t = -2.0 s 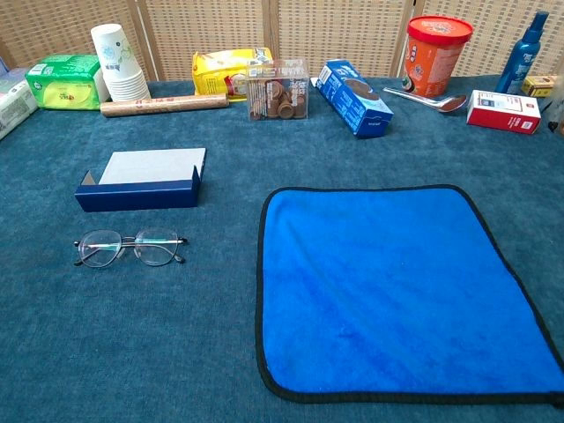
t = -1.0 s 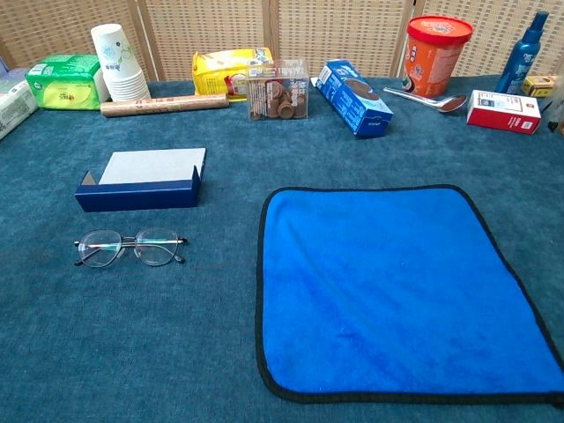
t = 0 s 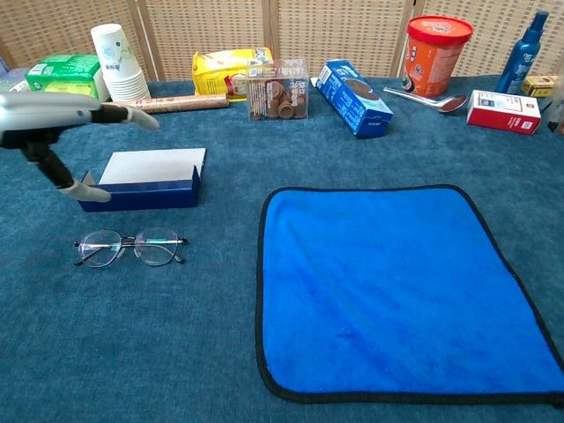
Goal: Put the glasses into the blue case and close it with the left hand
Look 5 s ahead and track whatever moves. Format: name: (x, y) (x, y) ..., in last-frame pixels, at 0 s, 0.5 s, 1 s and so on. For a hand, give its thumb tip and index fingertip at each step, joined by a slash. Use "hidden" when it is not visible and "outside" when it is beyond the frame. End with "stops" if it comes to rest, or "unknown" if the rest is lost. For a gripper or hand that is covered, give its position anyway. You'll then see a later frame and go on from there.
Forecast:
blue glasses case: (145, 182) (146, 180) (153, 175) (146, 164) (146, 166) (146, 166) (147, 167) (148, 171) (148, 171) (148, 171) (153, 178)
left robot hand: (109, 197)/(158, 127) (152, 193)/(188, 129) (188, 181)/(211, 122) (182, 148)/(194, 91) (137, 137)/(152, 78) (96, 163)/(115, 102) (126, 174)/(148, 115) (159, 181)/(188, 116) (131, 158)/(157, 93) (137, 175)/(161, 117) (161, 184)/(195, 127)

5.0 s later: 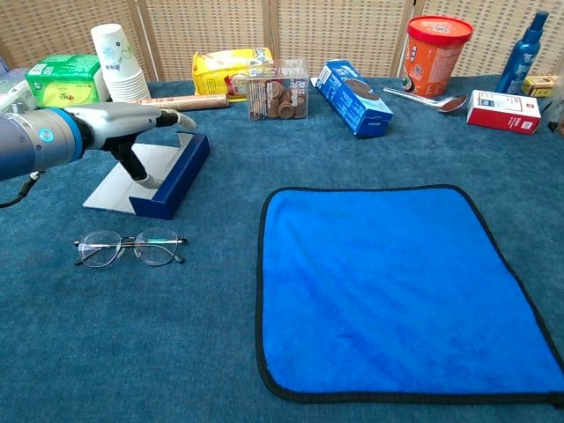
blue glasses case: (153, 178) (171, 188) (171, 188) (171, 188) (168, 193) (162, 205) (141, 218) (132, 222) stops
wire-frame glasses: (130, 248) (130, 248) (130, 248) (130, 248) (130, 248) (130, 250) (130, 266) (130, 271) stops
left robot hand: (161, 184)/(195, 127) (211, 177)/(239, 115) (225, 153)/(239, 106) (243, 161)/(254, 120) (232, 165)/(243, 126) (199, 168)/(213, 130) (153, 176)/(169, 137) (125, 169)/(141, 132) (118, 170)/(133, 145) (104, 228)/(120, 198) (120, 237)/(132, 212)

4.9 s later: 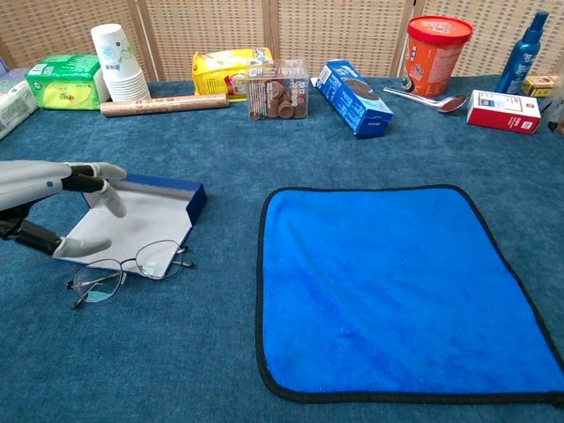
blue glasses case: (132, 222) (134, 220) (144, 214) stops
wire-frame glasses: (130, 271) (130, 271) (133, 271) (133, 271) (133, 271) (133, 271) (146, 281) (151, 291) (151, 295) (148, 299) (142, 302)
left robot hand: (110, 243)/(123, 215) (156, 210)/(162, 198) (184, 174)/(172, 168) (176, 159)/(178, 138) (139, 212)/(147, 191) (131, 267)/(141, 240) (143, 296)/(156, 264) (141, 306)/(156, 268) (143, 313)/(155, 273) (149, 318)/(149, 290) (145, 313)/(140, 301)

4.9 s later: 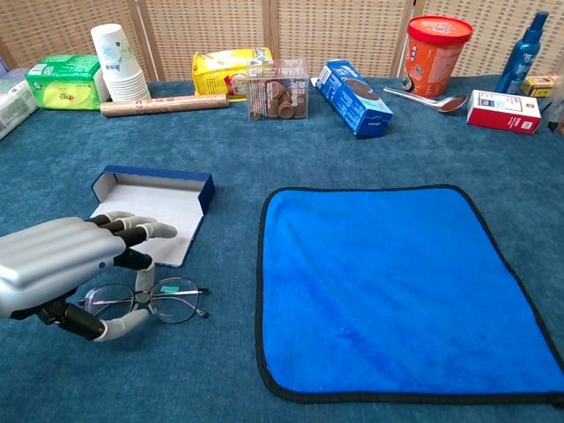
wire-frame glasses: (143, 303) (137, 299) (125, 298) (119, 297) (116, 276) (107, 232) (111, 206) (130, 198) (138, 207) stops
left robot hand: (147, 314)/(142, 301) (135, 310)/(135, 298) (124, 302)/(125, 294) (119, 297)/(119, 291) (115, 273)/(114, 268) (103, 227)/(103, 223) (109, 201)/(108, 198) (130, 193)/(130, 189) (131, 198)/(148, 177) (116, 202)/(144, 140) (93, 202)/(120, 135)

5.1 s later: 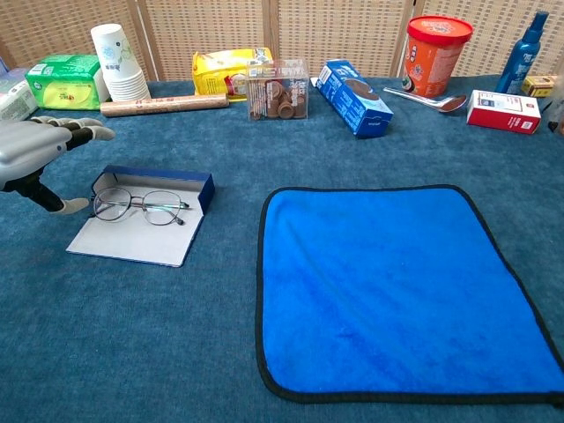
wire-frame glasses: (138, 207) (146, 206) (150, 206) (150, 206) (167, 200) (167, 199) (167, 199) (167, 199) (166, 199) (151, 196) (144, 195)
left robot hand: (88, 202)/(114, 136) (103, 197)/(126, 133) (107, 202)/(132, 136) (137, 205)/(162, 144) (158, 194)/(177, 134) (157, 190)/(176, 129) (177, 215)/(204, 147) (204, 212)/(231, 144) (213, 218)/(238, 151) (197, 210)/(218, 144) (179, 200)/(199, 132)

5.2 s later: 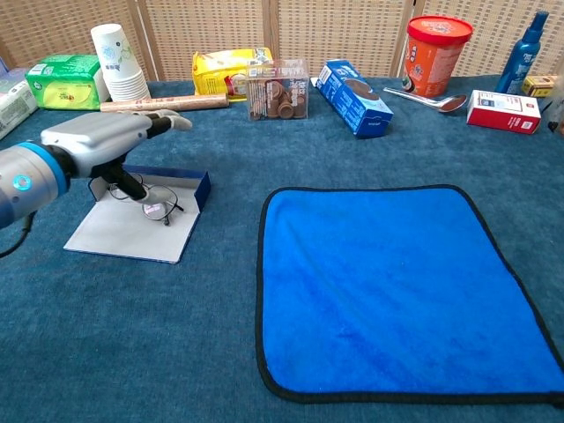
blue glasses case: (140, 211) (140, 211) (140, 211) (140, 211) (140, 211) (136, 224) (130, 246) (131, 270) (123, 296) (117, 312) (115, 323)
wire-frame glasses: (144, 196) (144, 196) (147, 194) (151, 192) (152, 191) (144, 203) (131, 224) (138, 243) (132, 266) (123, 281) (126, 290)
left robot hand: (171, 195)/(191, 126) (148, 212)/(171, 144) (154, 207)/(174, 142) (165, 198)/(185, 134) (167, 204)/(191, 142) (160, 223)/(190, 162) (147, 248)/(186, 185) (156, 270)/(202, 201) (145, 297)/(199, 220) (128, 315)/(188, 233) (135, 326)/(198, 240)

